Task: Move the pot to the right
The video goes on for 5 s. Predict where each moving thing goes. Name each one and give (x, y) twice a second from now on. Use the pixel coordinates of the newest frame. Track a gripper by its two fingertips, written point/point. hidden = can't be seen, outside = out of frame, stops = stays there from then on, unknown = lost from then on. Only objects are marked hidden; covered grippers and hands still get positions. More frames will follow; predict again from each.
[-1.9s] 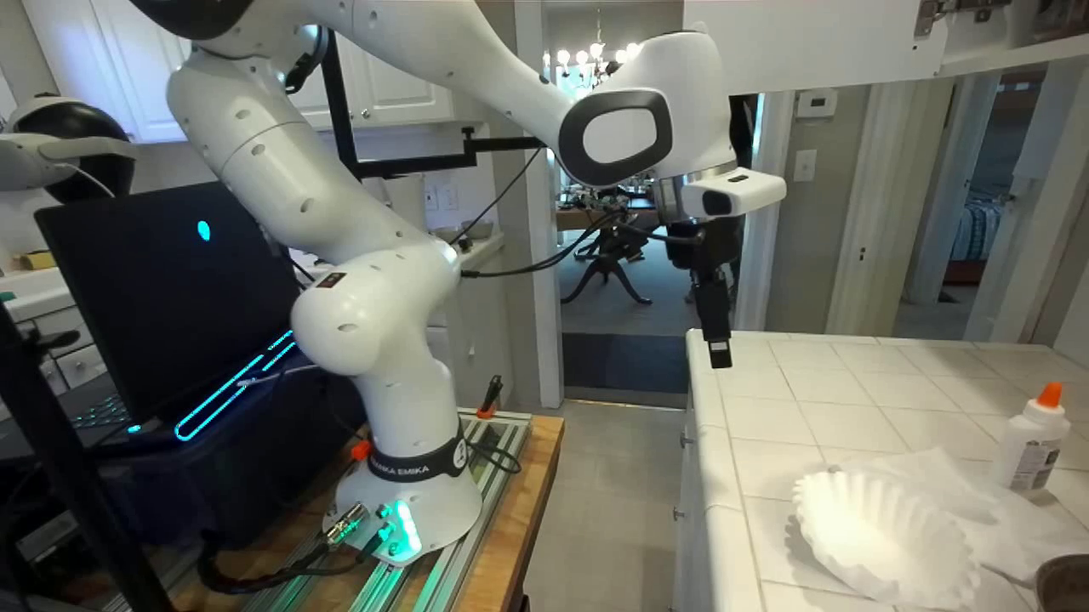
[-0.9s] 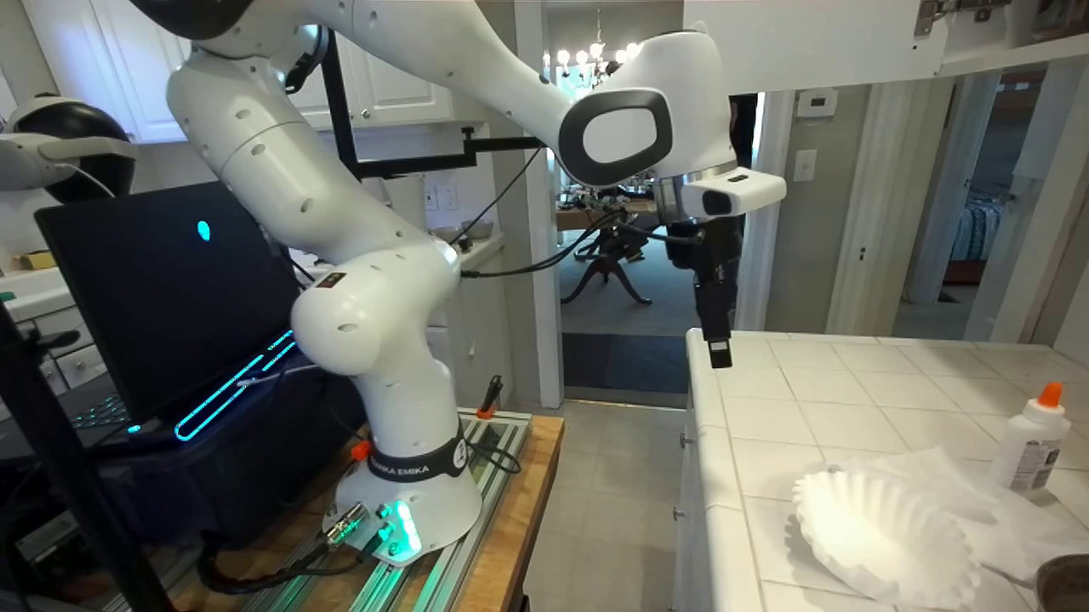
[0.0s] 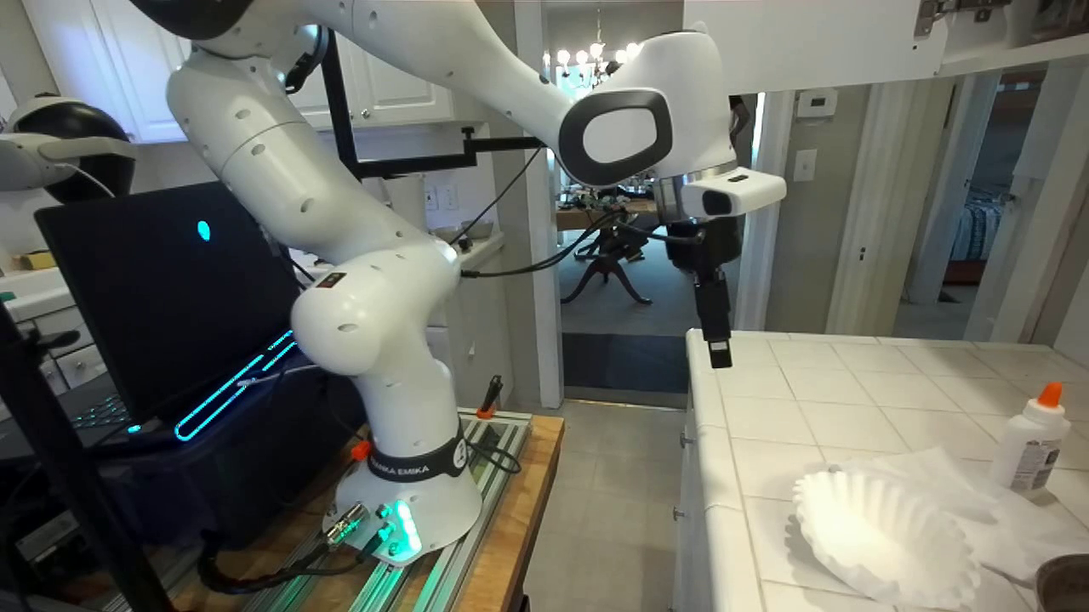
gripper: (723, 365)/(720, 336) (725, 364)/(721, 335) (785, 371)/(770, 335) (871, 402)/(829, 357) (970, 425)/(900, 375) (1021, 499)/(944, 433) (1087, 549)/(987, 472) outside/(991, 498) outside/(997, 522) (1060, 590)/(1024, 563) (1056, 593)/(1046, 585)

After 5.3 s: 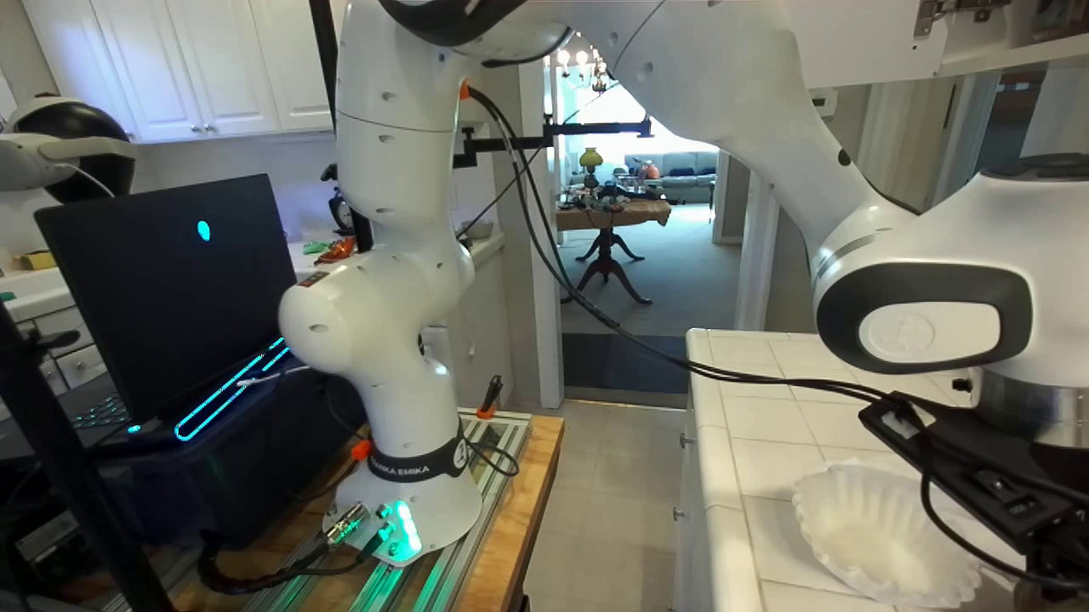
small metal pot: (1072, 597) (1036, 594) (999, 592) (964, 595) (934, 604) (907, 609) hidden (904, 608) stops
white paper coffee filter: (883, 537) (865, 526) (846, 516) (830, 508) (830, 508) (830, 508) (830, 508) (829, 506) (825, 498) stops
gripper: (1054, 593)/(1044, 585) (1014, 577)/(1005, 569) (954, 558)/(947, 552) (940, 570)/(935, 562) (929, 591)/(926, 583) outside outside (916, 609)/(914, 600) (911, 605)/(895, 571) outside/(897, 545) outside/(911, 555)

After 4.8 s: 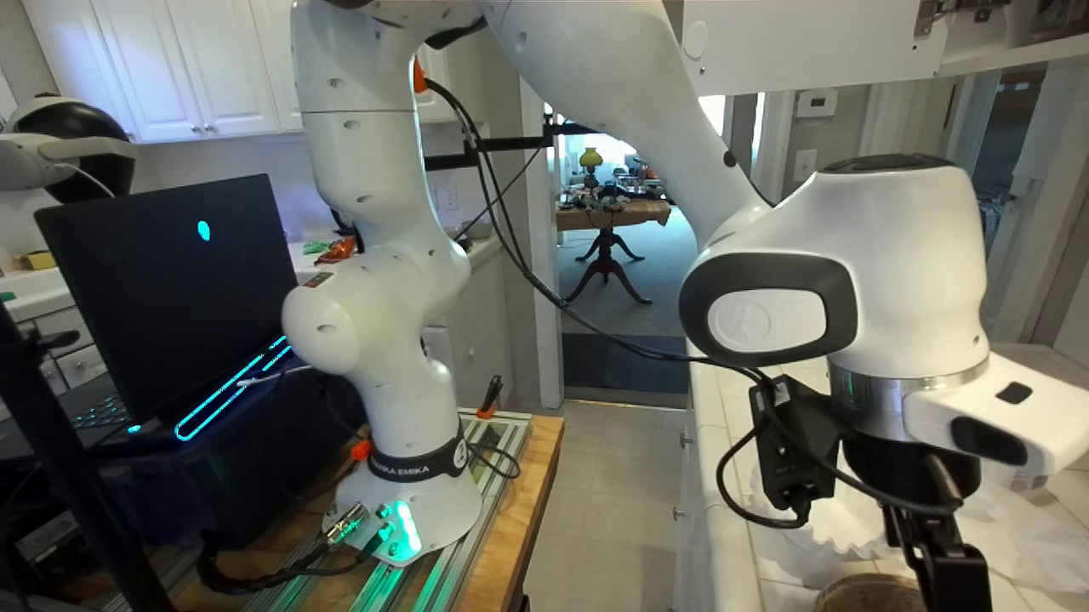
gripper: outside/(901, 547) outside/(928, 554) outside/(915, 568) outside/(913, 604) outside outside outside outside outside outside outside

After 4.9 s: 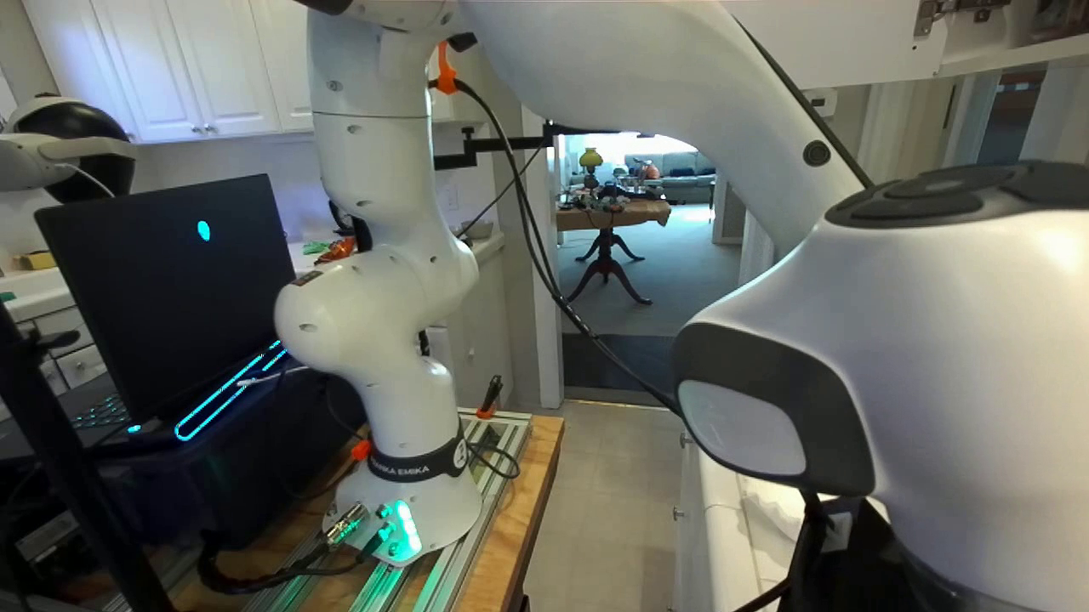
gripper: outside outside outside outside outside outside outside outside outside outside/(979, 592) (841, 541)/(832, 471)

